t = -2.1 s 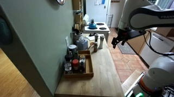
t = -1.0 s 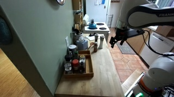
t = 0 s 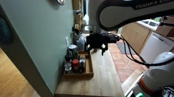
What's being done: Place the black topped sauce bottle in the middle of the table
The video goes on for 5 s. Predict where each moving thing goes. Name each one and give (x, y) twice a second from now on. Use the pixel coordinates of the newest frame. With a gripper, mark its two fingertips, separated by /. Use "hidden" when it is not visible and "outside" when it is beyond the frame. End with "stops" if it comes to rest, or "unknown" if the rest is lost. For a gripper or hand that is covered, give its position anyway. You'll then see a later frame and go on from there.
black-topped dark sauce bottle: (82, 68) (82, 68) (82, 68) (82, 68) (82, 68) (82, 68) (82, 68) (82, 68) (83, 65) (86, 60) (88, 55)
gripper: (102, 55)/(90, 55) (94, 56)/(82, 57) (93, 57)/(81, 57) (89, 60)/(77, 60) (87, 62)/(77, 62) (87, 62)/(77, 62) (86, 63)/(78, 63) (84, 64)/(80, 64) (84, 64)/(81, 64) (85, 59)/(81, 59) (90, 50)/(86, 50)

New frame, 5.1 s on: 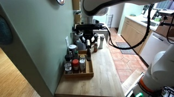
black-topped dark sauce bottle: (89, 54) (93, 48) (95, 47) (95, 46) (94, 47) stops
gripper: (91, 48)/(87, 48) (95, 42)/(93, 42) (98, 42)/(95, 41) (97, 42)/(95, 41) (94, 43)/(92, 42) (94, 43)/(92, 42) stops

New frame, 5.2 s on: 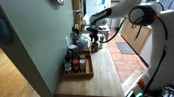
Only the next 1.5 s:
gripper: (95, 44)/(92, 42) (97, 40)/(91, 39) (104, 37)/(96, 37) (111, 37)/(102, 38)

